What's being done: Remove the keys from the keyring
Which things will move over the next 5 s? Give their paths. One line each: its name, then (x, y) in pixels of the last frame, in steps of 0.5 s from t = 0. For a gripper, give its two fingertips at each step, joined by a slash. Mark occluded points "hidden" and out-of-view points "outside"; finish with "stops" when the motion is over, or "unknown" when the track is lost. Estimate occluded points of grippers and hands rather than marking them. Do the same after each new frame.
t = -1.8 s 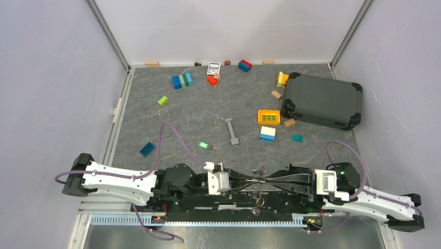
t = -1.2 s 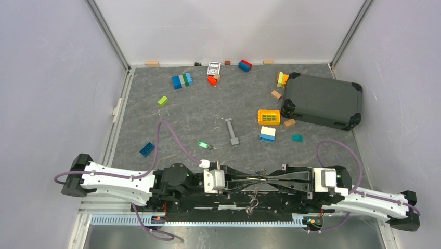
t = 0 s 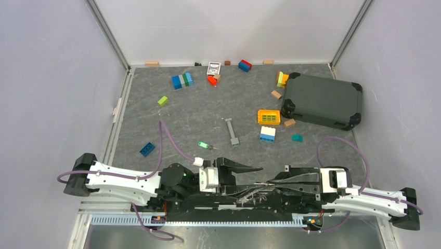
large metal keyring disc with small rings: (253, 193) (256, 198) (262, 199) (269, 198) (269, 197) (269, 200) (265, 200) (262, 197) (261, 196) (259, 195) (252, 197)
robot's left gripper: (263, 170)/(265, 184) (265, 178)/(265, 194) (269, 183)/(269, 197) (272, 191)/(272, 199) (272, 195)/(272, 195) (270, 193)/(270, 193) (267, 192)/(267, 192) (265, 190)/(265, 190) (260, 189)/(260, 189) (258, 188)/(258, 188) (259, 191)/(259, 191)
robot's right gripper: (269, 183)/(269, 183) (270, 189)/(270, 189) (269, 194)/(269, 194) (270, 194)/(270, 194) (272, 194)/(272, 194) (273, 190)/(273, 190) (271, 189)/(271, 189) (270, 189)/(270, 189) (277, 191)/(277, 186) (282, 188)/(283, 176) (257, 180)/(256, 176)

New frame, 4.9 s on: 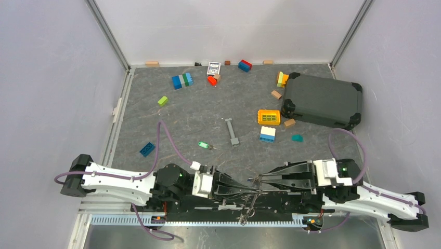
large metal keyring disc with small rings: (252, 197) (251, 196) (250, 194) (252, 195) (252, 194) (250, 190) (246, 188) stops
robot's left gripper: (259, 191)/(259, 191) (256, 191)/(256, 191) (252, 188)/(252, 188) (252, 187)/(252, 187) (253, 187)/(253, 187) (249, 176)/(250, 187) (243, 168)/(245, 181) (244, 176)/(245, 186) stops
robot's right gripper: (259, 179)/(259, 176) (254, 184)/(253, 178) (256, 187)/(255, 180) (257, 189)/(256, 182) (253, 186)/(253, 186) (251, 182)/(251, 182) (248, 181)/(248, 181) stops

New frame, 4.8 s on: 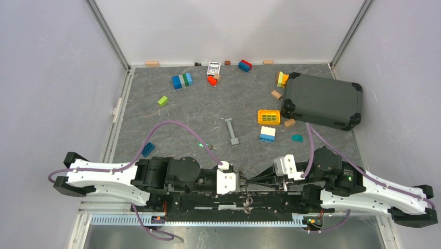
robot's left gripper: (247, 180)/(247, 185) (247, 179)/(247, 185) (244, 177)/(244, 184) (245, 179)/(245, 182) (245, 180)/(245, 180) (240, 179)/(240, 179) stops
robot's right gripper: (245, 181)/(245, 181) (245, 181)/(245, 181) (245, 181)/(245, 181) (245, 181)/(245, 181) (246, 182)/(245, 180) (251, 183)/(250, 171) (245, 182)/(245, 174) (243, 178)/(243, 178) (242, 180)/(242, 175) stops

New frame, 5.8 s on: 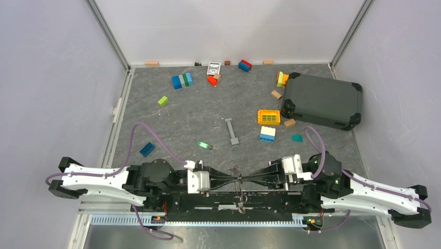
large metal keyring disc with small rings: (238, 188) (238, 184) (237, 182) (238, 183) (241, 184) (241, 184) (231, 181) stops
robot's left gripper: (240, 178)/(240, 178) (233, 164)/(234, 176) (237, 168)/(238, 178) (237, 168)/(238, 177) (239, 170)/(239, 175) (239, 175)/(239, 175) (234, 172)/(234, 172) stops
robot's right gripper: (240, 178)/(240, 178) (240, 174)/(240, 174) (240, 171)/(240, 171) (241, 173)/(241, 173) (240, 174)/(240, 174) (240, 176)/(240, 172) (241, 177)/(241, 169) (238, 173)/(238, 169) (238, 173)/(238, 169) (237, 172)/(237, 172) (233, 173)/(233, 173)

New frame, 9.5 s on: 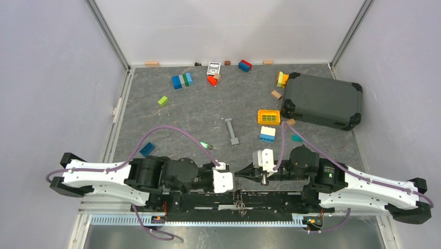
large metal keyring disc with small rings: (236, 189) (255, 187) (256, 186) (256, 187) (256, 187) (255, 187) stops
robot's left gripper: (235, 175)/(235, 176) (229, 168)/(230, 169) (233, 166)/(236, 173) (247, 187)/(249, 191) (246, 184)/(249, 188) (247, 186)/(250, 189) (248, 187)/(251, 190) (239, 183)/(243, 187) (235, 177)/(239, 181) (239, 178)/(243, 182) (240, 176)/(243, 180)
robot's right gripper: (234, 174)/(234, 174) (235, 169)/(235, 169) (244, 152)/(246, 149) (263, 171)/(275, 166) (264, 182)/(274, 179) (266, 188)/(275, 185) (260, 188)/(267, 187) (260, 185)/(264, 185) (263, 190)/(270, 190) (263, 191)/(270, 191) (264, 186)/(268, 187)

